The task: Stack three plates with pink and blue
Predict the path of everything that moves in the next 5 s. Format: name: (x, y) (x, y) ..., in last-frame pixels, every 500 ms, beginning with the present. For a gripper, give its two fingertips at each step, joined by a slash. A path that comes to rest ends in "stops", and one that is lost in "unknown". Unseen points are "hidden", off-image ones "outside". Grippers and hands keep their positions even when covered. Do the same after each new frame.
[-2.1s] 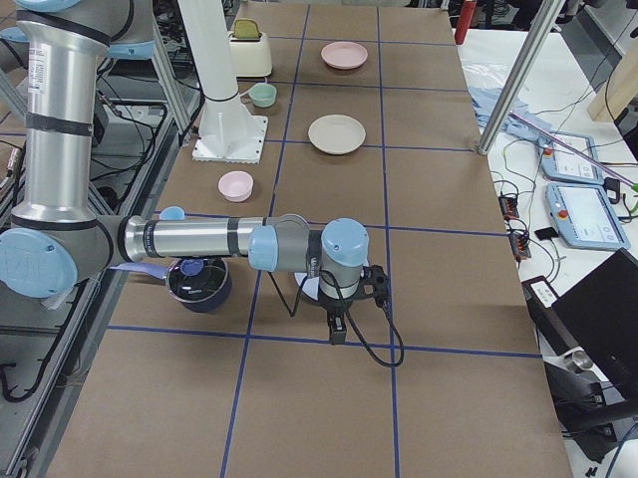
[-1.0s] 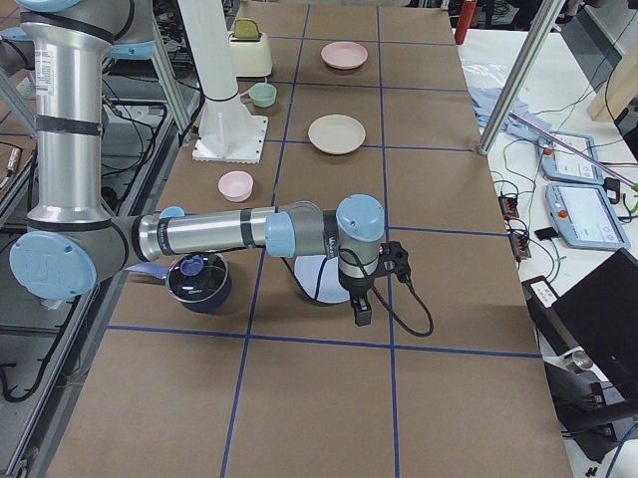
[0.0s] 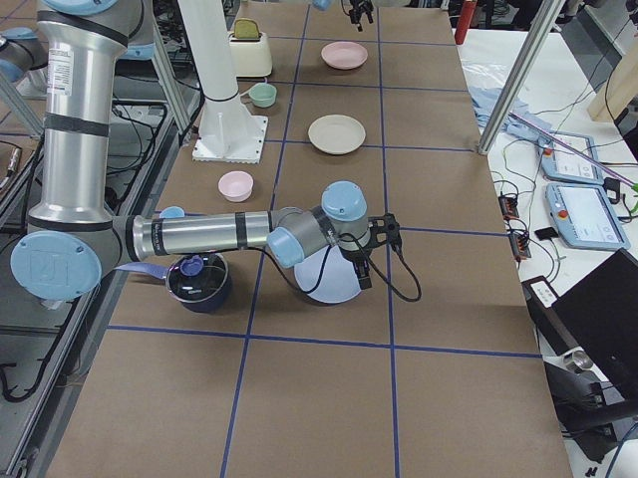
pink plate: (344, 55) (344, 55) (343, 55) (343, 56) (345, 57) (347, 58) (347, 74) (345, 95) (343, 117) (339, 126) (335, 126)
robot's left gripper: (364, 33)/(355, 40) (355, 44)/(346, 52) (352, 49)/(344, 56) (349, 54)/(348, 55) (348, 54)/(348, 54) (357, 48)/(357, 49) (352, 80)/(352, 80) (347, 113)/(347, 113) (348, 117)/(347, 117) (345, 114)/(345, 114) (341, 116)/(341, 116)

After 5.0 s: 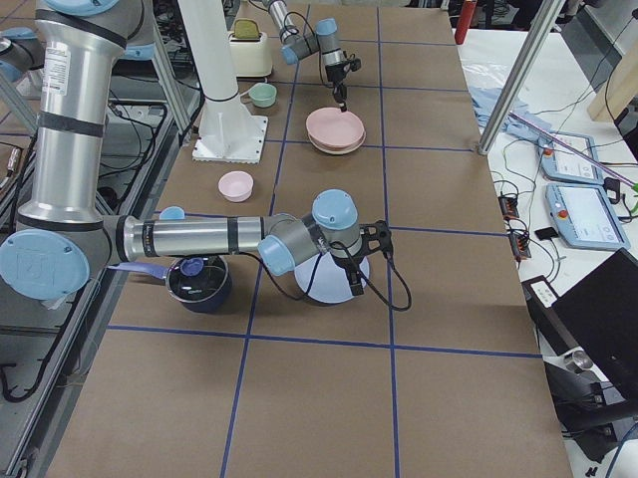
blue plate: (332, 271) (332, 271) (332, 271) (332, 271) (332, 270) (330, 265) (328, 260) (341, 223) (357, 182) (363, 149) (347, 136)
robot's left gripper: (340, 116)/(340, 117) (342, 114)/(340, 116) (352, 83)/(343, 88) (352, 63)/(340, 69) (351, 62)/(340, 68) (352, 62)/(340, 68) (352, 62)/(340, 68) (353, 60)/(342, 66) (370, 28)/(358, 36) outside/(363, 6) outside/(360, 5)
robot's right gripper: (351, 259)/(358, 289) (351, 260)/(358, 290) (343, 267)/(347, 297) (332, 278)/(333, 307) (328, 287)/(328, 312) (326, 299)/(326, 304) (330, 292)/(330, 294) (352, 251)/(352, 253) (361, 206)/(361, 208) (359, 169)/(359, 170) (338, 150)/(338, 151)

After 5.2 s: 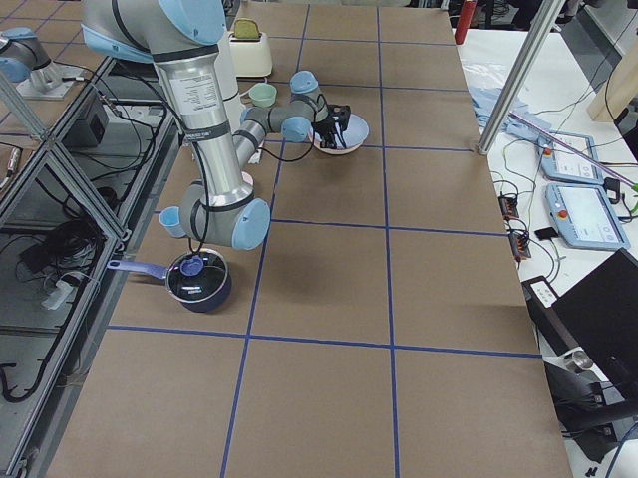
robot's left gripper: outside/(360, 5) outside/(360, 5) outside/(359, 6) outside/(358, 6) (352, 1)/(349, 10) (345, 2)/(343, 11) (350, 1)/(345, 9) stops
robot's right gripper: (333, 148)/(333, 149) (332, 144)/(332, 145) (333, 145)/(332, 148) (341, 138)/(337, 155) (373, 148)/(372, 167) (401, 179)/(407, 201) (402, 260)/(415, 288) (362, 330)/(366, 369) (354, 327)/(358, 365) (355, 309)/(359, 343) (353, 307)/(358, 340)

